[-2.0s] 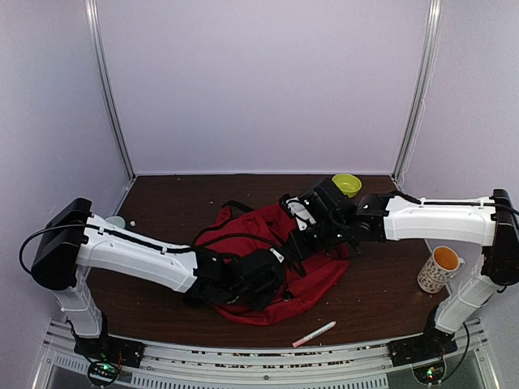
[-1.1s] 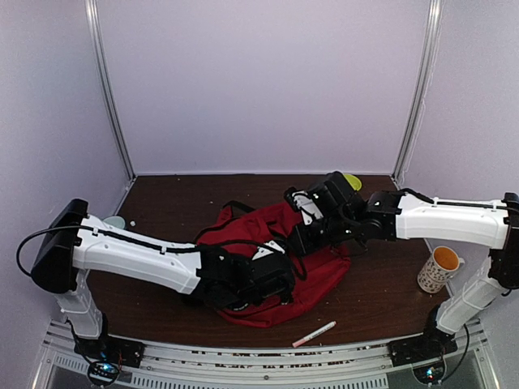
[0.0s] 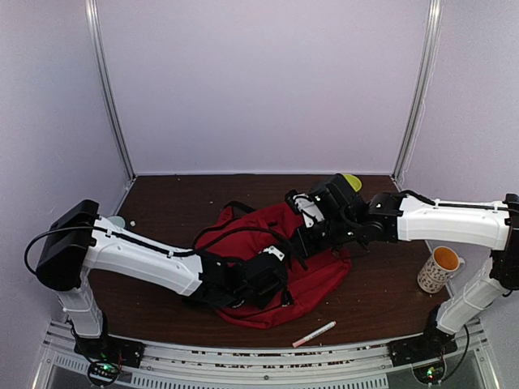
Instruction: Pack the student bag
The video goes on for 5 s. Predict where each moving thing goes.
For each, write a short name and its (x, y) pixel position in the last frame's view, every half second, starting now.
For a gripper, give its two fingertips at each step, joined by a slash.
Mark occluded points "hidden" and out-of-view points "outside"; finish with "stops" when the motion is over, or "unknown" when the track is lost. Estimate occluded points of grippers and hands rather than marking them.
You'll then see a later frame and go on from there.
left gripper: (276, 285)/(272, 280) (278, 279)/(276, 275) (285, 265)/(282, 261) (287, 254)/(285, 249) (303, 254)/(302, 250) (312, 263)/(312, 257) (306, 305)/(313, 294) (311, 340)/(308, 331) (306, 341)/(302, 332) stops
right gripper: (289, 245)/(292, 248) (289, 245)/(292, 248) (289, 240)/(291, 244) (287, 242)/(290, 245) (294, 241)/(297, 244) (299, 245)/(302, 248) (302, 244)/(304, 247) (311, 235)/(313, 238) stops

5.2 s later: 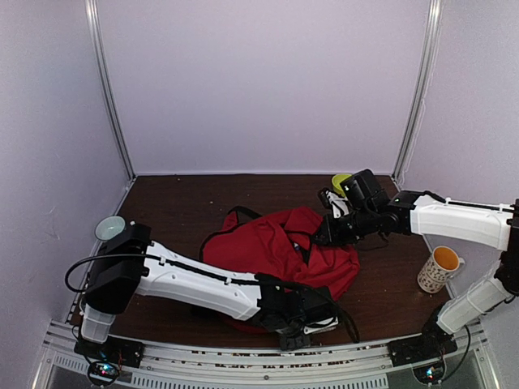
white marker with pink cap: (314, 333) (294, 320) (287, 292) (287, 268) (291, 269) (293, 271) hidden hidden hidden hidden (294, 260)
left gripper: (303, 340)/(302, 336) (282, 327)/(280, 323) (280, 298)/(277, 294) (286, 274)/(282, 268) (296, 265)/(294, 256) (301, 265)/(302, 256) (296, 281)/(285, 272) (292, 283)/(282, 275) (290, 281)/(283, 276) (290, 277)/(286, 274) (295, 268)/(291, 264)
right gripper: (311, 237)/(313, 241) (310, 239)/(312, 242) (308, 243)/(309, 246) (307, 246)/(308, 250) stops

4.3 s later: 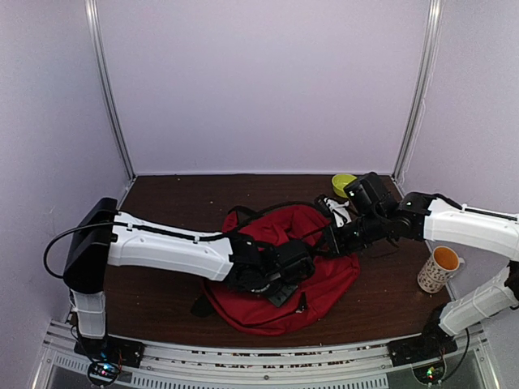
red backpack: (279, 270) (279, 270) (279, 270) (281, 271) (281, 272) (281, 273) (281, 273) (281, 274) (278, 274) (272, 282) (272, 284)
left gripper: (288, 280)/(285, 277) (293, 271)/(290, 268) (304, 262)/(301, 258) (317, 258)/(316, 253) (301, 258)/(304, 251) (282, 254)/(287, 246) (274, 242)/(274, 232) (249, 268)/(249, 259) (223, 279)/(224, 272) (207, 270)/(208, 263) (224, 252)/(227, 242)
right gripper: (311, 249)/(312, 252) (310, 249)/(311, 252) (309, 250)/(311, 254) (312, 252)/(314, 256) (312, 258)/(314, 262) (310, 258)/(313, 262) (307, 245)/(310, 249) (293, 240)/(297, 244) (264, 287)/(268, 291) (262, 284)/(267, 289) (278, 250)/(284, 256)

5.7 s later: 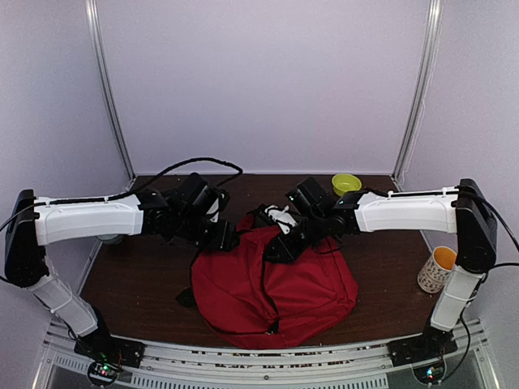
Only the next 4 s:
red backpack: (272, 284) (272, 284) (272, 284) (272, 284) (272, 284) (273, 286) (276, 292) stops
left gripper: (237, 246)/(239, 235) (247, 244)/(249, 235) (258, 242)/(259, 235) (263, 240)/(264, 235) (259, 239)/(260, 235) (250, 234)/(251, 228) (239, 225)/(238, 214) (216, 218)/(216, 205) (184, 213)/(187, 199)
right gripper: (264, 256)/(268, 260) (266, 255)/(269, 259) (268, 254)/(271, 258) (271, 259)/(274, 263) (277, 275)/(279, 278) (283, 291)/(285, 294) (290, 307)/(293, 310) (306, 287)/(311, 296) (328, 237)/(338, 257)

